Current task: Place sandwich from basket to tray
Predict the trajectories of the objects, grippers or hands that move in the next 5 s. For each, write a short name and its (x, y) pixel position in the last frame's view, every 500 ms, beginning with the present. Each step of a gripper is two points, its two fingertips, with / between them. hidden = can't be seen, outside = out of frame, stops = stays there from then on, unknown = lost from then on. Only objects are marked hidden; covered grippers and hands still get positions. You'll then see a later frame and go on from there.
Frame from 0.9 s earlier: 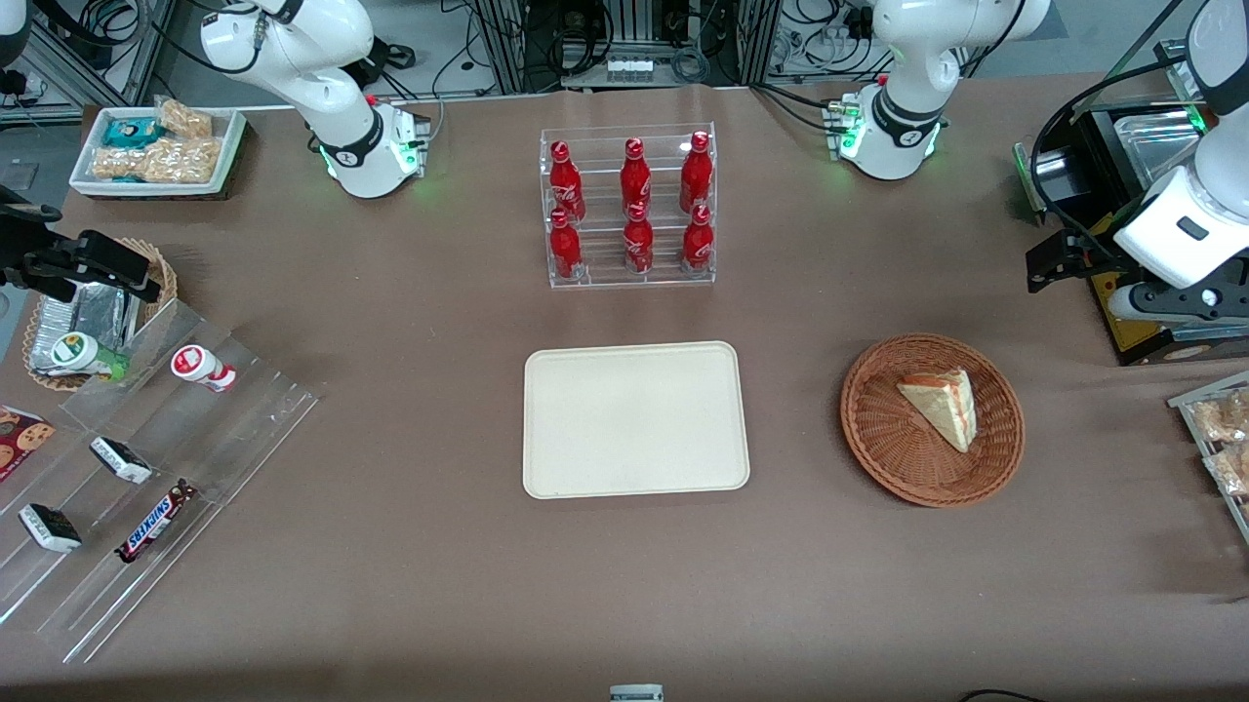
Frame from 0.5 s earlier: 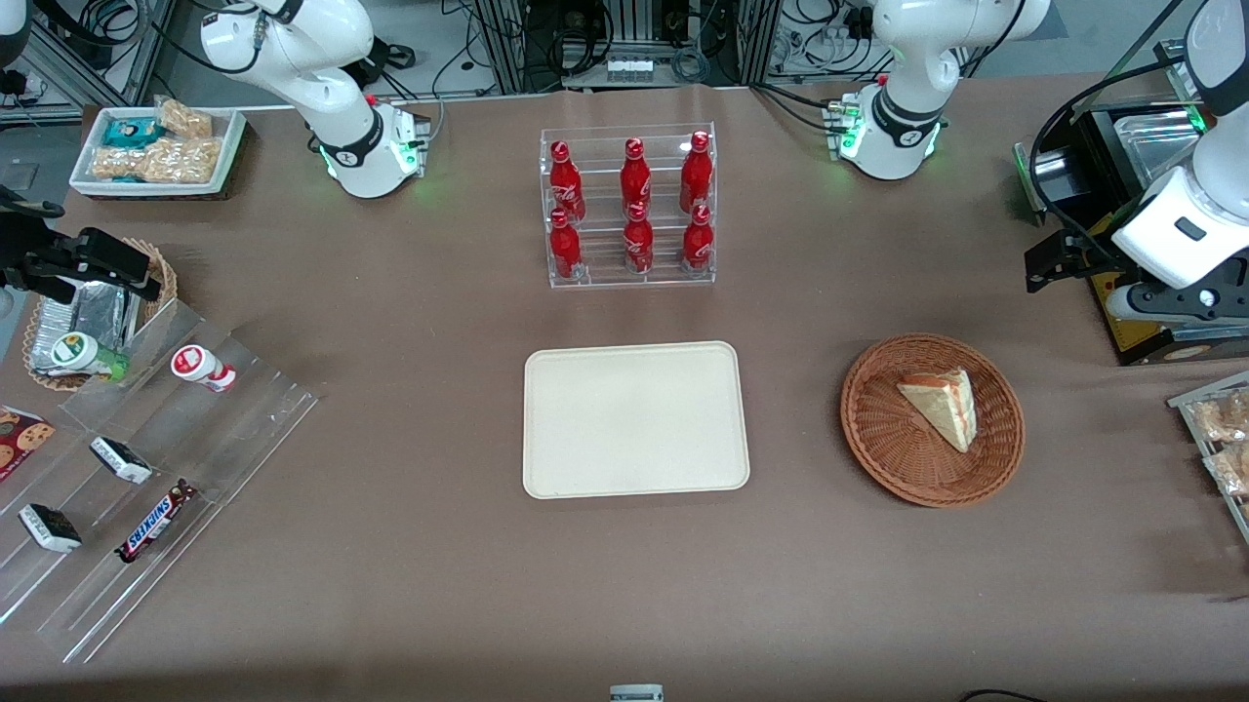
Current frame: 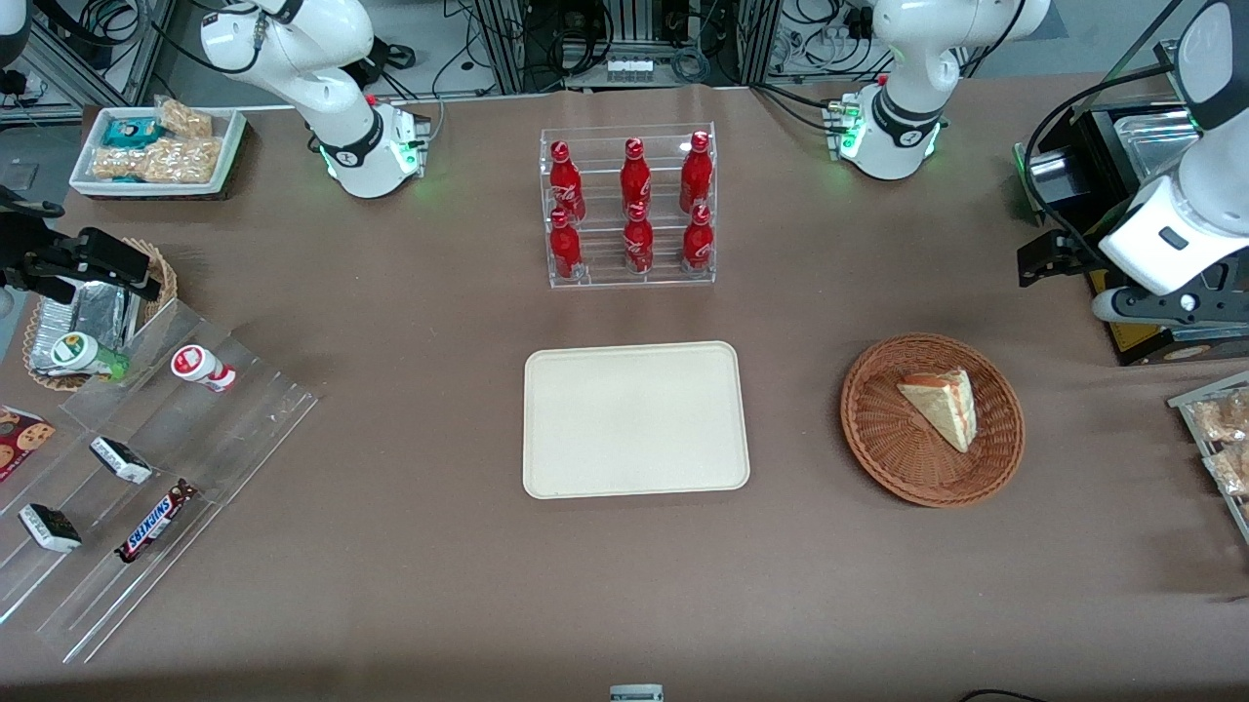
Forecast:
triangular sandwich: (943, 406) (943, 406) (943, 406) (943, 406) (943, 406) (945, 402) (897, 407) (792, 415) (676, 421) (643, 415) (634, 415)
gripper: (1025, 280)/(1104, 283) (997, 315)/(1066, 316) (963, 359)/(1020, 347) (960, 400)/(996, 362) (941, 410)/(970, 370) (940, 399)/(955, 377) (916, 398)/(924, 391) (778, 388)/(785, 384) (675, 396)/(683, 395) (640, 390)/(648, 389) (624, 394)/(649, 390)

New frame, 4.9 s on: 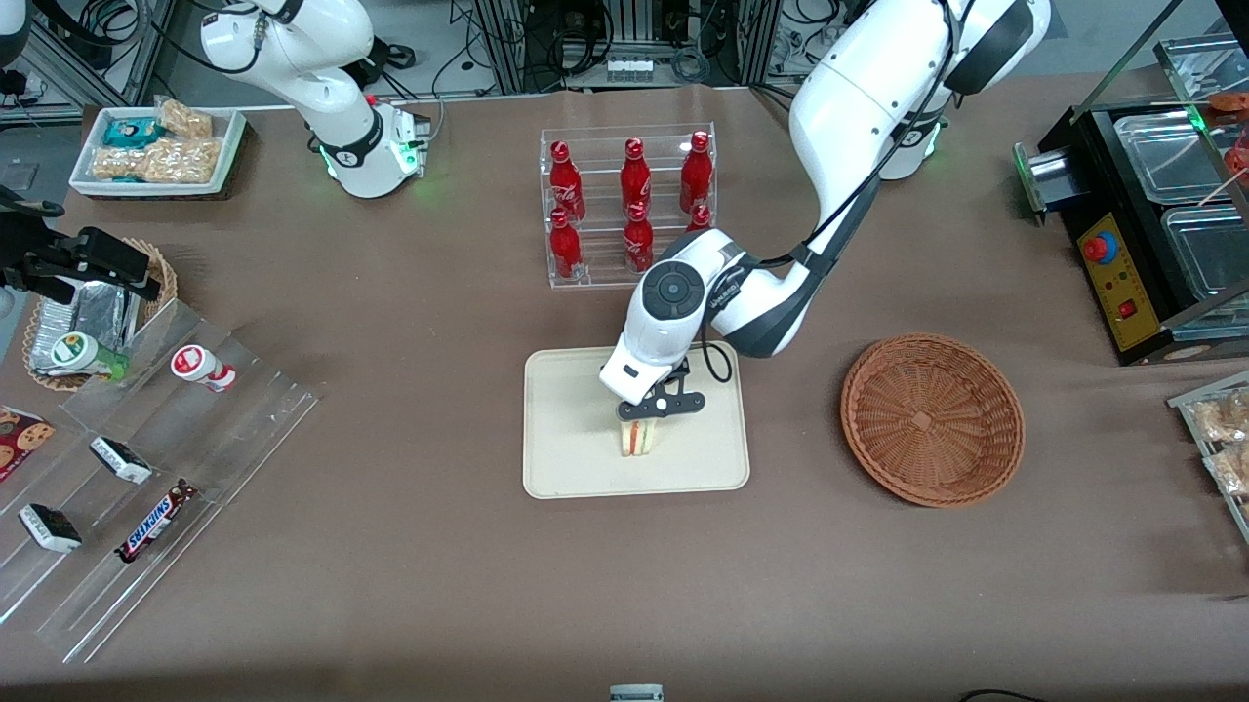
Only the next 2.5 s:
gripper: (631, 391)/(646, 389) (607, 400)/(661, 391) (688, 408)/(746, 390) (824, 404)/(887, 388) (934, 366)/(1004, 353) (1011, 337)/(1085, 326)

